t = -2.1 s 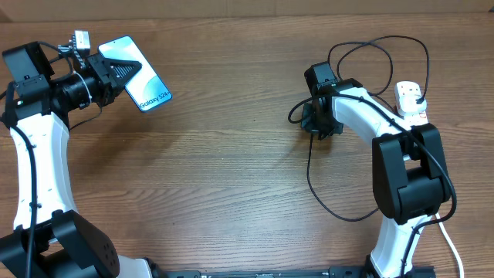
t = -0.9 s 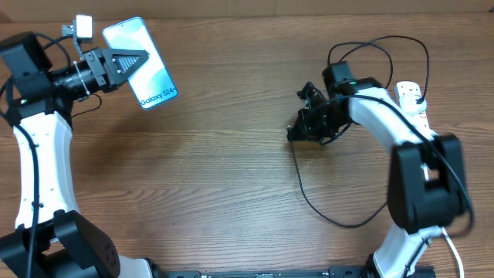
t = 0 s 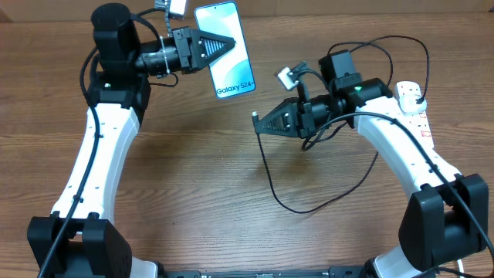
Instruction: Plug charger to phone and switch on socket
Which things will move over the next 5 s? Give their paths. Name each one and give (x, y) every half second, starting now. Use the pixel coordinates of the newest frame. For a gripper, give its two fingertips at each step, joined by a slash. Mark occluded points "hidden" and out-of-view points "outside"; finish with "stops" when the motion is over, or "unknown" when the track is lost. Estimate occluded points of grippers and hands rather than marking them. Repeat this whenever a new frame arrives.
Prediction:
blue-screen Galaxy smartphone: (225, 50) (232, 55) (232, 58) stops
robot's left gripper: (233, 43)/(233, 43) (239, 47)/(239, 47) (239, 51)/(240, 51) (239, 55)/(239, 55) stops
robot's right gripper: (256, 130)/(256, 130) (248, 130)/(248, 130) (246, 124)/(246, 124) stops

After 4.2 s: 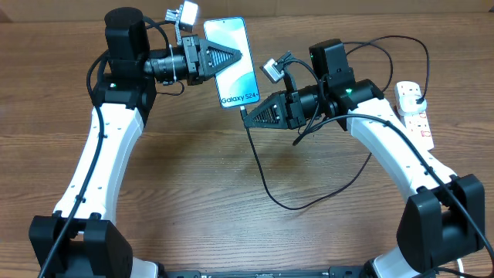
blue-screen Galaxy smartphone: (232, 63) (232, 62) (232, 62) (232, 62) (232, 62) (234, 62) (233, 62) (239, 68) (246, 76) stops
robot's left gripper: (239, 55)/(239, 55) (239, 55)/(239, 55) (240, 55)/(240, 55) (239, 55)/(239, 55) (239, 55)/(240, 55) (240, 55)/(240, 55) (241, 55)/(241, 55) (239, 48)/(239, 48) (246, 62)/(246, 62) (255, 70)/(255, 70) (247, 67)/(253, 65)
robot's right gripper: (246, 123)/(246, 123) (246, 123)/(246, 123) (246, 122)/(246, 122) (246, 122)/(246, 122) (246, 121)/(246, 121) (246, 121)/(246, 121) (245, 120)/(245, 120) (242, 110)/(242, 110) (241, 100)/(240, 98) (248, 95)/(248, 95) (238, 102)/(238, 102)

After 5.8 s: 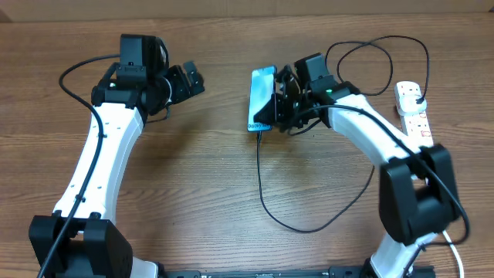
blue-screen Galaxy smartphone: (262, 99) (244, 121) (236, 129) stops
robot's left gripper: (167, 96)/(200, 80) (157, 96)/(191, 80) stops
robot's right gripper: (258, 121)/(258, 121) (235, 144)/(236, 144) (231, 144)/(244, 147) (272, 128)/(291, 130) (357, 105)/(386, 117) (426, 107)/(451, 128) (431, 115)/(454, 139) (427, 115)/(450, 140) (424, 117)/(447, 142) stops

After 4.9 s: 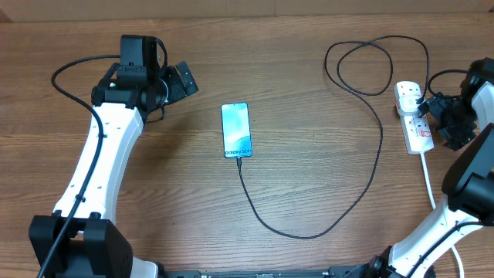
robot's left gripper: (157, 96)/(191, 80) (157, 96)/(191, 80) (157, 96)/(191, 80) (157, 96)/(191, 80) (149, 98)/(185, 83) (138, 89)/(176, 74) (153, 133)/(186, 125) (151, 165)/(184, 157) (142, 172)/(178, 166) (134, 163)/(175, 163) (134, 163)/(175, 163)
robot's right gripper: (421, 117)/(445, 143) (415, 126)/(442, 152) (404, 110)/(435, 132) (403, 94)/(433, 115) (405, 86)/(436, 106) stops

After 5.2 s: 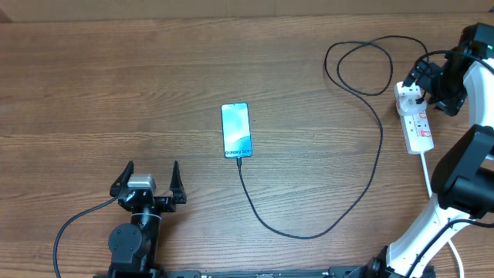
robot's right gripper: (405, 86)/(436, 106) (392, 70)/(425, 88) (380, 43)/(425, 54) (350, 86)/(388, 92) (330, 160)/(362, 162) (330, 172)/(363, 169) (340, 161)/(376, 153) stops

